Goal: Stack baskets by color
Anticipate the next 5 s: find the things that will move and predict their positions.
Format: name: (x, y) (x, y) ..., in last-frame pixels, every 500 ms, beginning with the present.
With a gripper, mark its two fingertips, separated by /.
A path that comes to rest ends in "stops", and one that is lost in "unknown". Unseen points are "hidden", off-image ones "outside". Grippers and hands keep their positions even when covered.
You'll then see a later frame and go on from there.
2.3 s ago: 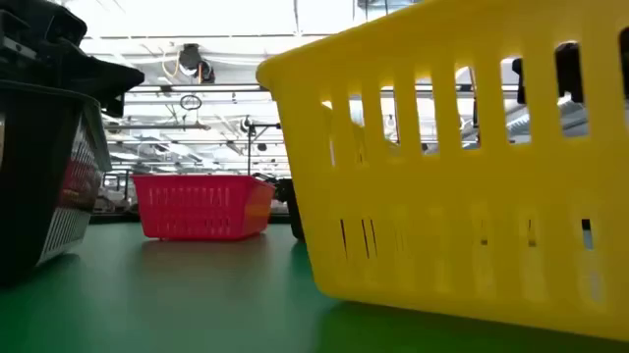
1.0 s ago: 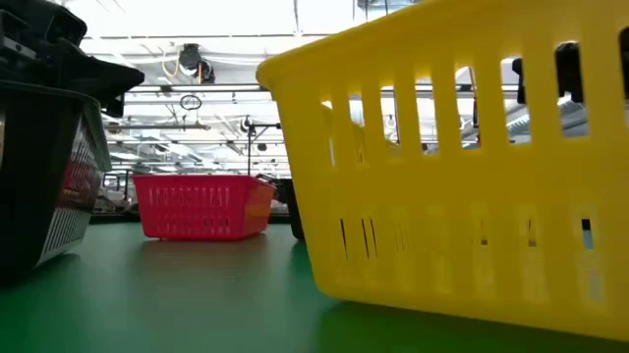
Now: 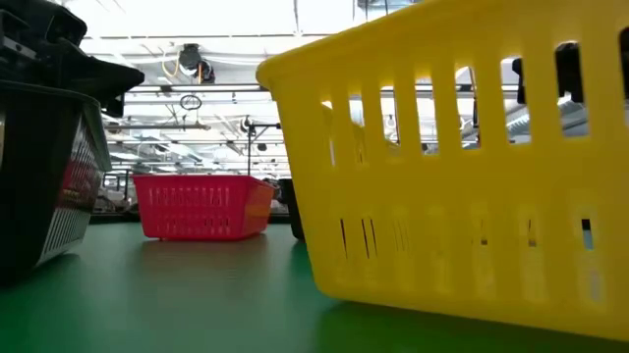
robot's left gripper: (140, 77)/(137, 75) (140, 77)/(137, 75) (140, 77)/(137, 75) (140, 77)/(137, 75) (140, 77)/(137, 75) (141, 75)/(137, 73) (141, 75)/(137, 72) (141, 74)/(137, 72) (141, 72)/(137, 69) (139, 7)/(136, 2) outside
robot's right gripper: (517, 84)/(517, 84) (517, 84)/(517, 84) (517, 83)/(517, 83) (516, 79)/(516, 79) (521, 24)/(521, 24) outside outside outside outside stops

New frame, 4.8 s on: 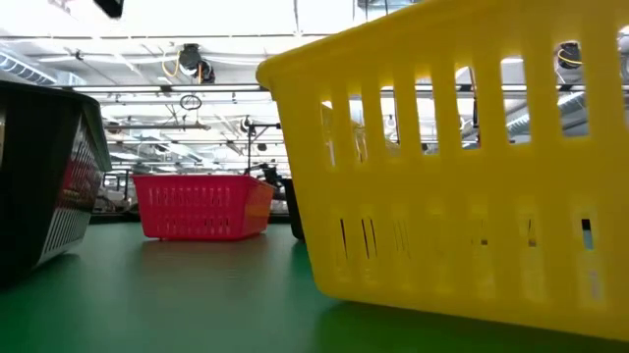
robot's right gripper: outside outside outside outside outside outside (436, 19)/(436, 19) (434, 49)/(434, 49) (437, 70)/(437, 70) (459, 101)/(459, 101) (477, 149)/(477, 149)

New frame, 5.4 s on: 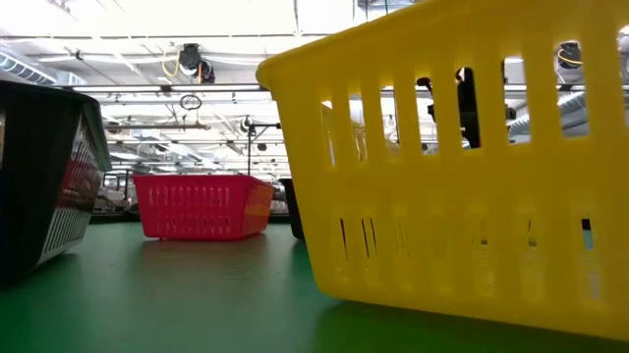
red slotted plastic basket: hidden hidden hidden hidden hidden hidden hidden (434, 158) (423, 128) (399, 103) (384, 87)
robot's left gripper: outside outside outside outside outside outside outside outside outside outside (357, 6)/(350, 13)
robot's right gripper: (480, 173)/(483, 171) (475, 181)/(481, 179) (481, 195)/(486, 193) (483, 202)/(487, 200) (484, 201)/(484, 201) (482, 198)/(482, 197) (484, 172)/(484, 172) (470, 144)/(470, 144) (448, 106)/(448, 106) (417, 76)/(417, 76) (412, 79)/(412, 79)

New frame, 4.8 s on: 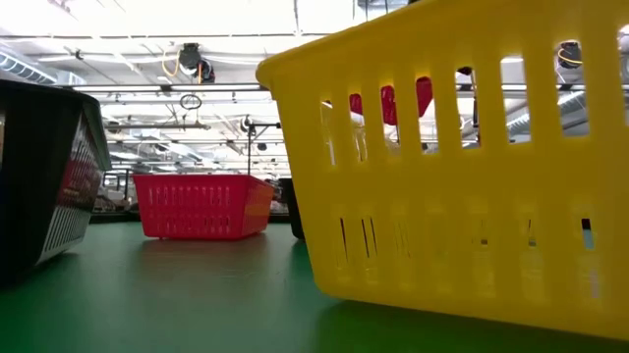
red slotted plastic basket: (384, 87) (383, 87) (383, 88) (382, 89) (382, 89) (382, 89) (381, 89) (379, 88) (377, 88) (373, 90) (370, 90)
robot's left gripper: outside (358, 59)/(348, 73) (355, 73)/(349, 82) (352, 78)/(349, 82) (354, 78)/(347, 88) (356, 66)/(353, 70) (353, 36)/(353, 42) (360, 32)/(363, 36) (364, 33)/(367, 37) (359, 51)/(360, 49) (360, 66)/(359, 66)

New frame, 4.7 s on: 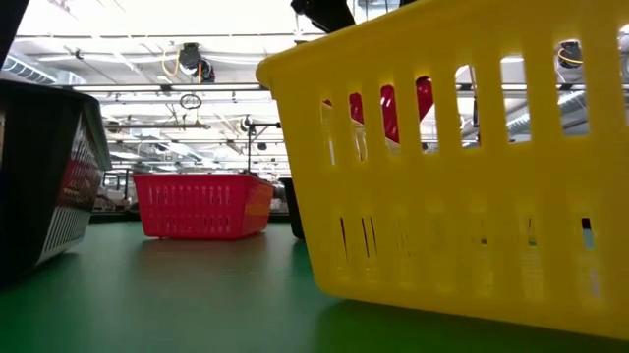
red slotted plastic basket: (371, 90) (369, 90) (368, 90) (365, 90) (345, 78) (282, 0) (249, 0) (253, 7) (247, 41) (236, 73) (225, 106)
robot's left gripper: (361, 50)/(360, 48) (363, 64)/(363, 64) (363, 65)/(362, 65) (362, 64)/(362, 64) (332, 48)/(332, 48) outside outside outside (208, 33)/(209, 33) (174, 86)/(176, 86) (183, 111)/(184, 111)
robot's right gripper: (406, 81)/(406, 82) (404, 80)/(404, 80) (402, 78)/(402, 78) (392, 67)/(391, 71) (397, 25)/(392, 47) (434, 23)/(427, 38) (443, 48)/(430, 64) (443, 27)/(431, 40) (460, 11)/(442, 28) (453, 13)/(439, 26) (452, 12)/(438, 26)

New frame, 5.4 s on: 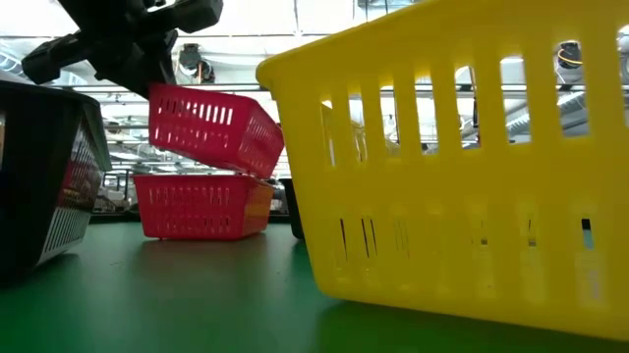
red slotted plastic basket: (216, 131) (219, 154) (212, 178) (206, 198) stops
robot's left gripper: (177, 113)/(179, 113) (179, 133)/(184, 132) (173, 143)/(178, 142) (158, 150)/(183, 146) (166, 91)/(188, 86) (193, 25)/(207, 17) outside outside outside outside outside
robot's right gripper: (452, 11)/(438, 25) (452, 11)/(438, 25) (452, 11)/(438, 25) (452, 11)/(438, 25) (454, 8)/(440, 25) (453, 4)/(441, 28) outside/(436, 14) outside/(436, 13) outside/(430, 32) outside outside

